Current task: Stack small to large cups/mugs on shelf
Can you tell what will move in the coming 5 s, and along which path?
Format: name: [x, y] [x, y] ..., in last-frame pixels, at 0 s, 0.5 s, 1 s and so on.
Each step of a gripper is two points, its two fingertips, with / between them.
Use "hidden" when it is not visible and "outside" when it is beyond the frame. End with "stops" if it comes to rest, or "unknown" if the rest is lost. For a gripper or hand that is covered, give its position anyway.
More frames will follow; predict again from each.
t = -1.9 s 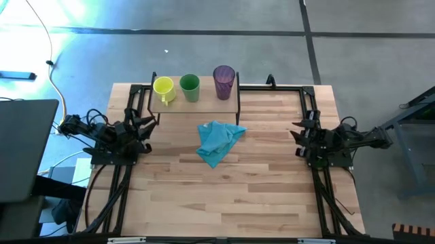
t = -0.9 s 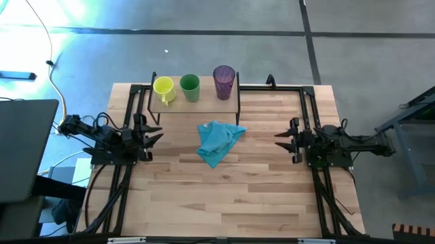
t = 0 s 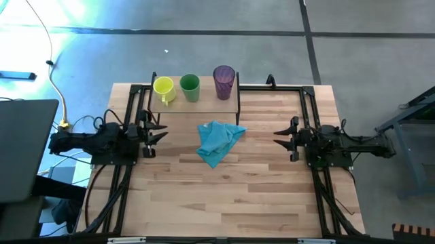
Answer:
robot's left gripper: [167, 127]/[168, 132] [170, 128]/[170, 132] [170, 129]/[171, 133] [171, 129]/[171, 134] [172, 135]/[172, 140] [173, 136]/[173, 141] [171, 132]/[171, 137] stops
robot's right gripper: [273, 140]/[273, 134] [273, 140]/[273, 134] [273, 142]/[272, 136] [270, 145]/[270, 139] [270, 147]/[270, 141] [271, 149]/[270, 143] [274, 150]/[273, 144] stops

